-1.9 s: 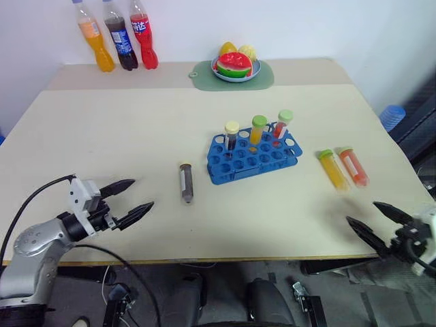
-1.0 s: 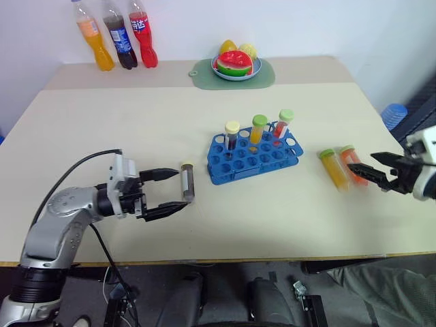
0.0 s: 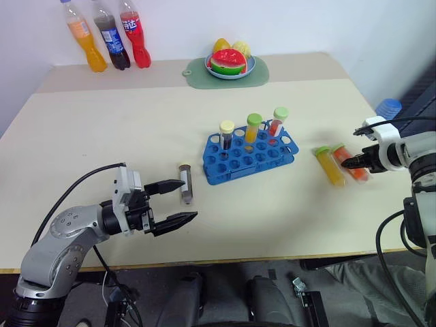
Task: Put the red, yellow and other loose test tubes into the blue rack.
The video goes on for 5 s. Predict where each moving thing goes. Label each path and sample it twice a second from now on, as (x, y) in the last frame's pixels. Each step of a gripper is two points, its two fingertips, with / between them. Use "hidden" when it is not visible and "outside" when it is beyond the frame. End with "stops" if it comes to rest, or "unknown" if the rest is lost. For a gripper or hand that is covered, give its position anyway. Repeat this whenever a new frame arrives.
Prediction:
red test tube with green cap: (351, 163) (321, 138) (293, 127) (288, 131) (289, 138) (290, 144) stops
yellow test tube with green cap: (330, 167) (330, 167) (330, 167) (330, 167) (330, 167) (330, 167) (330, 167) (334, 165) (317, 157) (283, 144) (260, 137)
left gripper: (185, 183)/(198, 213) (189, 177)/(202, 206) (189, 170)/(202, 199) (188, 169)/(201, 197) (186, 169)/(199, 197) (185, 170)/(198, 197) (192, 173)/(205, 200) (195, 183)/(205, 215) (192, 181)/(201, 213) (186, 175)/(197, 204) (181, 170)/(194, 197)
right gripper: (341, 165)/(347, 160) (311, 140)/(322, 132) (284, 127)/(299, 124) (274, 129)/(295, 125) (269, 136)/(296, 130) (271, 146)/(300, 134) (308, 157)/(333, 149) (322, 163)/(332, 158) (306, 155)/(315, 151) (272, 142)/(285, 137) (250, 137)/(266, 130)

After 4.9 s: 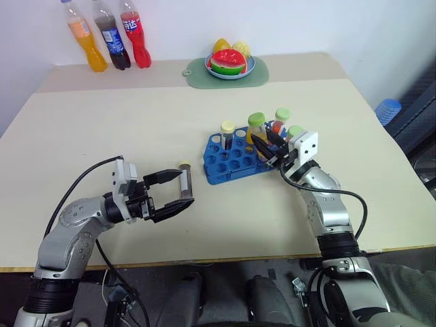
red test tube with green cap: (290, 144) (290, 144) (290, 144) (289, 143) (288, 142) (288, 142) (294, 143) (295, 143) (297, 143) (299, 144) (302, 145)
yellow test tube with green cap: (260, 136) (257, 138) (255, 139) (255, 139) (254, 138) (255, 138) (265, 140) (269, 149) (273, 151) (275, 152) (278, 152)
blue test tube rack: (249, 154) (249, 154) (249, 154) (249, 154) (248, 154) (248, 154) (253, 157) (254, 157) (256, 157) (258, 157) (261, 157)
left gripper: (183, 172)/(194, 200) (177, 163)/(192, 185) (173, 156)/(190, 172) (170, 155)/(188, 168) (169, 158)/(187, 171) (170, 156)/(188, 169) (170, 153)/(187, 165) (167, 150)/(186, 160) (173, 162)/(178, 167) (198, 167)/(201, 172) (198, 166)/(202, 172)
right gripper: (251, 134)/(266, 129) (248, 149)/(268, 134) (246, 152)/(268, 133) (246, 146)/(264, 133) (248, 144)/(261, 137) (250, 144)/(262, 136) (259, 145)/(272, 139) (259, 152)/(283, 137) (284, 189)/(302, 165) (294, 204)/(308, 176) (295, 206)/(311, 178)

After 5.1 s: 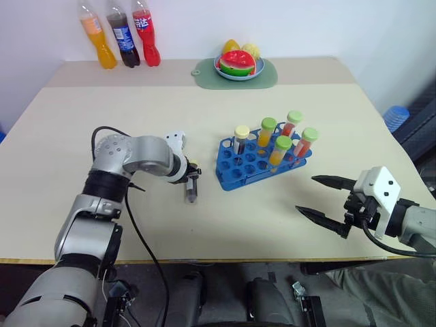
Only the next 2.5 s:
dark test tube with cream cap: (192, 182) (208, 161) (245, 156) (257, 149) (254, 153) (249, 160)
left gripper: (197, 166)/(201, 172) (211, 155)/(215, 158) (250, 148)/(254, 153) (259, 141)/(265, 149) (224, 147)/(234, 161) (180, 157)/(194, 178)
right gripper: (295, 206)/(311, 178) (288, 202)/(307, 177) (289, 203)/(312, 182) (289, 203)/(314, 182) (293, 204)/(318, 185) (298, 205)/(323, 188)

